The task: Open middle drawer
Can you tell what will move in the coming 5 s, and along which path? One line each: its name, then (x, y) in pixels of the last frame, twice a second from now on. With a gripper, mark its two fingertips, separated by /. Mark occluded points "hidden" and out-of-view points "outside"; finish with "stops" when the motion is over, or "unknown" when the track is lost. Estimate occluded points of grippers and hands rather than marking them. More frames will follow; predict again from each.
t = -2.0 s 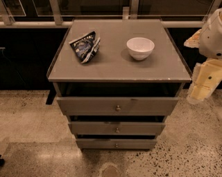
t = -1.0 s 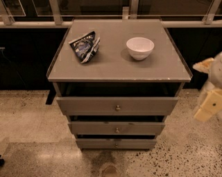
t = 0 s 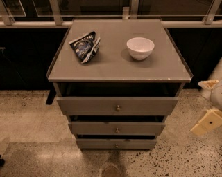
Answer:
robot gripper: (194, 132)/(199, 84) (181, 146)/(195, 105) (163, 151)/(180, 119) (163, 152)/(182, 122) (162, 154)/(184, 125) (154, 153)/(174, 129) (148, 150)/(164, 132) (149, 146)/(159, 134) (150, 143)/(154, 136) (149, 138)/(150, 135) (145, 133)/(146, 130)

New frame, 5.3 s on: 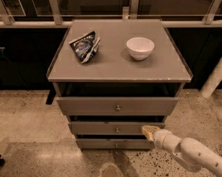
gray wooden drawer with brass knob: (117, 125) (117, 125) (117, 125) (117, 125) (117, 125) (117, 125) (117, 126) (117, 127) (117, 128) (117, 132) (117, 133)
robot gripper: (142, 129)/(144, 127) (142, 129)/(144, 126) (141, 127)/(143, 125) (140, 121)/(142, 119) (140, 119)/(142, 117) (140, 118)/(141, 116) (140, 119)/(141, 117) (140, 121)/(141, 119) (139, 121)/(141, 120) (139, 125)/(140, 124) (138, 127)/(139, 124)

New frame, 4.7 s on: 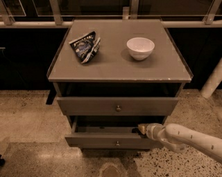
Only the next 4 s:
gray wooden drawer with brass knob: (117, 133) (117, 133) (117, 133) (116, 137) (116, 140) stops
robot gripper: (138, 127)/(140, 125) (138, 127)/(139, 125) (138, 130)/(139, 127) (139, 138)/(140, 136) (139, 145)/(141, 142) (144, 142)/(146, 139) (152, 132)/(153, 130) (150, 130)/(151, 128) (148, 128)/(149, 126)

